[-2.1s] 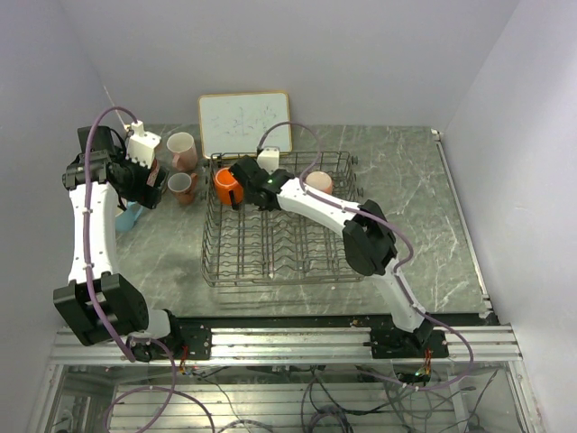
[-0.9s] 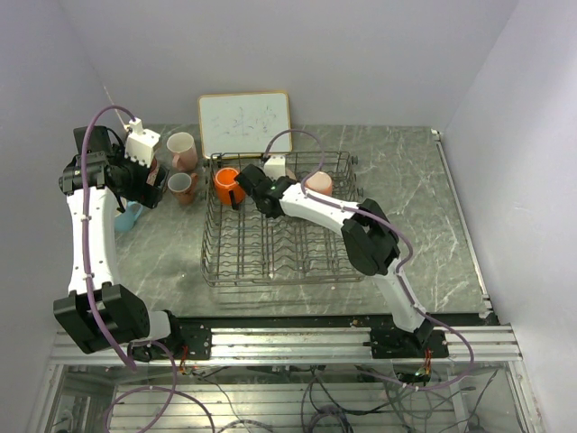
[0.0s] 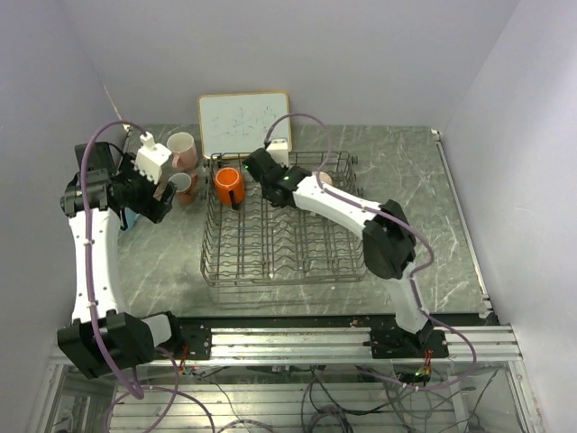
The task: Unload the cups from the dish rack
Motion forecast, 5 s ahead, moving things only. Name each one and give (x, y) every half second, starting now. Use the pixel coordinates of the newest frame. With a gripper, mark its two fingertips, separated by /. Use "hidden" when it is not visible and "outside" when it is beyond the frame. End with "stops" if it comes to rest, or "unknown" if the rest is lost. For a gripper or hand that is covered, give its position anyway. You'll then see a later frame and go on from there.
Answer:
round beige mug: hidden (261, 178) (231, 194) (213, 203) (202, 204) (193, 219) (179, 230) (174, 228) (166, 224) stops
robot's left gripper: (146, 187)/(172, 207) (163, 198)/(183, 225) (195, 193)/(210, 224) (189, 194)/(205, 223) (186, 186)/(200, 208) (188, 193)/(191, 199) (166, 215)/(169, 220) (161, 219)/(165, 223) (151, 203)/(164, 215) (134, 173)/(160, 192) (141, 172)/(168, 192)
robot's right gripper: (274, 189)/(278, 189) (267, 195)/(271, 196) (239, 205)/(242, 207) (222, 210)/(223, 213) (212, 217)/(213, 220) (214, 216)/(220, 228) (262, 182)/(278, 193) (287, 189)/(307, 196) (266, 195)/(289, 198) (225, 200)/(246, 196) (233, 200)/(244, 196)

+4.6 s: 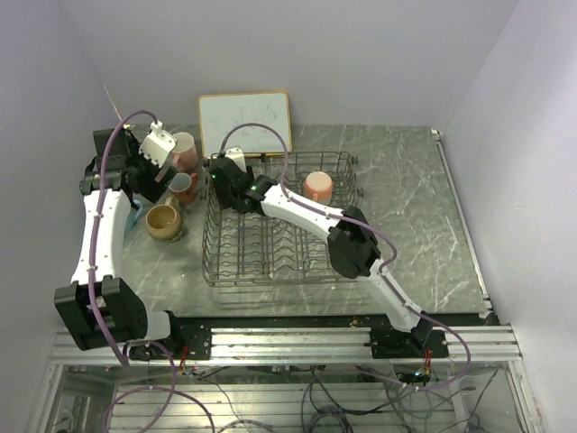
orange mug with black handle: hidden hidden (228, 186) (240, 176) (232, 186) (214, 201) (204, 205) (189, 212) (153, 229) (112, 249) (117, 253)
robot's left gripper: (134, 168)/(161, 188) (142, 173)/(169, 192) (143, 172)/(171, 192) (161, 186)/(184, 209) (178, 191)/(195, 220) (182, 188)/(198, 217) (186, 188)/(199, 212) (187, 196)/(189, 200) (125, 224)/(128, 226) (96, 250)/(100, 251) (99, 250)/(103, 252)
robot's right gripper: (226, 200)/(245, 195) (234, 199)/(241, 196) (237, 195)/(240, 194) (250, 173)/(253, 172) (241, 201)/(243, 202) (224, 212)/(226, 213) (214, 218)/(215, 221) (210, 223)/(214, 233) (257, 192)/(270, 202) (293, 196)/(313, 203) (304, 201)/(326, 207)

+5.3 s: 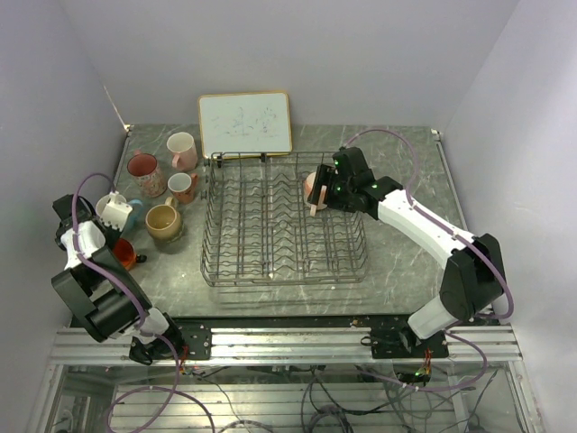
peach gradient mug: (317, 188) (317, 188) hidden hidden hidden (295, 174) (251, 185) (224, 192) (211, 197) (199, 202) (189, 219)
robot's left gripper: (102, 256)/(105, 257) (89, 248)/(112, 257) (75, 219)/(106, 232) (132, 205)/(158, 223) (149, 195)/(174, 215) (158, 195)/(181, 219) (169, 198)/(189, 228) (175, 187)/(195, 217) (180, 181)/(198, 208) (187, 188)/(193, 196) (178, 201)/(180, 204)
robot's right gripper: (310, 199)/(333, 205) (309, 202)/(331, 205) (309, 203)/(327, 204) (315, 202)/(319, 202) (317, 196)/(320, 196) (299, 183)/(303, 183) (256, 200)/(258, 201) (233, 204)/(234, 206) (224, 210)/(225, 212) (211, 214)/(211, 217) (223, 209)/(229, 223)

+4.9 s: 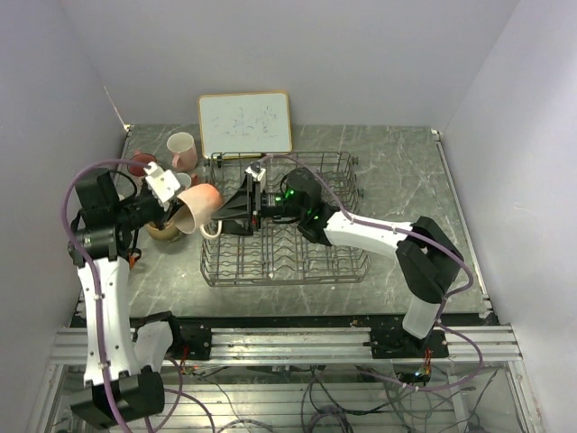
peach gradient mug: (197, 208) (163, 253) (169, 263) (177, 269) stops
robot's left gripper: (187, 194)/(189, 197) (152, 239)/(154, 242) (157, 258)/(159, 260) (168, 259)/(170, 261) (159, 244)/(176, 264) (163, 201)/(190, 217) (176, 224)/(204, 232) (181, 222)/(208, 232) (160, 234)/(190, 234) (154, 235)/(185, 233) (154, 236)/(185, 233)
robot's right gripper: (212, 217)/(215, 228) (268, 184)/(277, 198) (284, 188)/(298, 201) (294, 189)/(310, 201) (302, 186)/(319, 199) (347, 181)/(376, 193) (386, 208)/(420, 216) (413, 215)/(445, 231) (422, 227)/(452, 246) (416, 240)/(445, 258) (403, 238)/(434, 250)

